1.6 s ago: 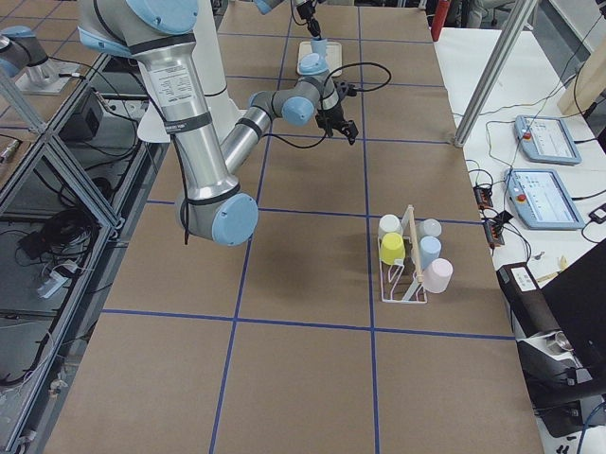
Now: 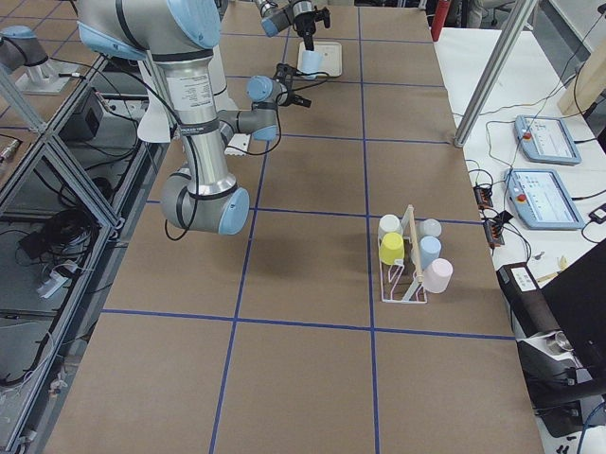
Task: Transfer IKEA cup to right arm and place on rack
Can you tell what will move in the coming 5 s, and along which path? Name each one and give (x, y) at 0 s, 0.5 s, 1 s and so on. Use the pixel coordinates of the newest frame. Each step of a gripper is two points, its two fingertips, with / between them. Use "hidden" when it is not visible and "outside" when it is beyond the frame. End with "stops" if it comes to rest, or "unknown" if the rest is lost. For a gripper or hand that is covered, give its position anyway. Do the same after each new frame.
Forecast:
light blue cup: (311, 62) (305, 67) (300, 72) (298, 74) (297, 77) (297, 77) (297, 77) (297, 77) (299, 76) (305, 74) (311, 76)
robot's left gripper: (313, 66)/(313, 66) (305, 73)/(305, 73) (300, 76)/(300, 76) (298, 78)/(298, 78) (298, 80)/(297, 80) (298, 83)/(298, 83) (299, 83)/(299, 83) (299, 82)/(298, 80) (308, 76)/(305, 67) (316, 65)/(311, 59) (324, 48)/(317, 45)
robot's right gripper: (289, 97)/(308, 103) (287, 92)/(306, 98) (287, 90)/(306, 96) (287, 89)/(306, 95) (287, 88)/(306, 94) (287, 85)/(306, 91) (289, 84)/(306, 89) (291, 84)/(305, 89) (291, 80)/(305, 84) (294, 74)/(309, 79) (307, 79)/(321, 83)

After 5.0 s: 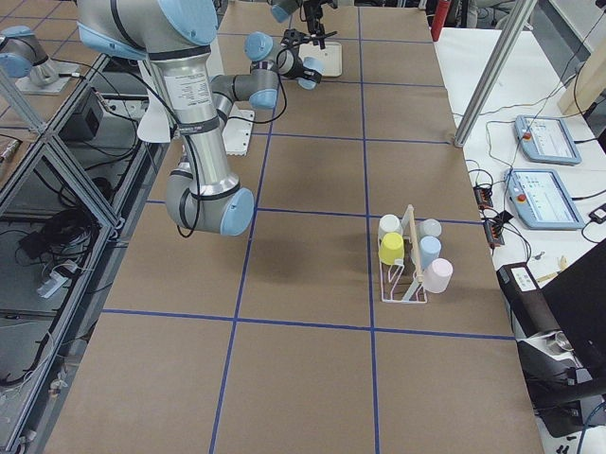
light blue cup: (310, 73) (325, 105) (341, 137) (357, 169) (368, 197) (378, 224) (392, 247) (396, 255) (398, 258) (400, 260) (403, 262)
robot's left gripper: (323, 50)/(316, 47) (329, 38)/(321, 36) stops
robot's right gripper: (305, 77)/(320, 81) (327, 104)/(342, 105) (342, 142)/(360, 138) (351, 184)/(373, 175) (368, 216)/(390, 204) (374, 245)/(395, 231) (389, 264)/(408, 247) (395, 270)/(412, 252) (396, 273)/(413, 256) (398, 274)/(415, 257) (402, 277)/(418, 260)

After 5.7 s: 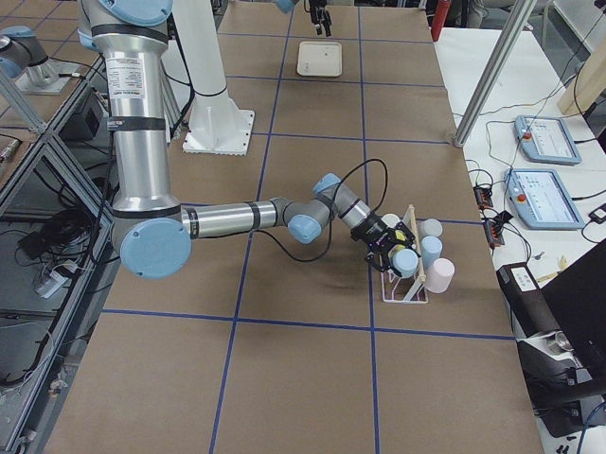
robot's left gripper: (329, 38)/(321, 36) (329, 38)/(321, 36) (329, 37)/(321, 36) (329, 38)/(321, 36) (329, 38)/(321, 36) (328, 36)/(320, 36) (334, 17)/(325, 23) (333, 3)/(328, 13) outside/(322, 6) outside/(319, 4) outside
robot's right gripper: (402, 276)/(419, 258) (398, 274)/(420, 252) (396, 262)/(419, 240) (376, 262)/(406, 256) (350, 265)/(372, 283) (326, 281)/(330, 312) (305, 290)/(303, 323) (303, 296)/(300, 330) stops

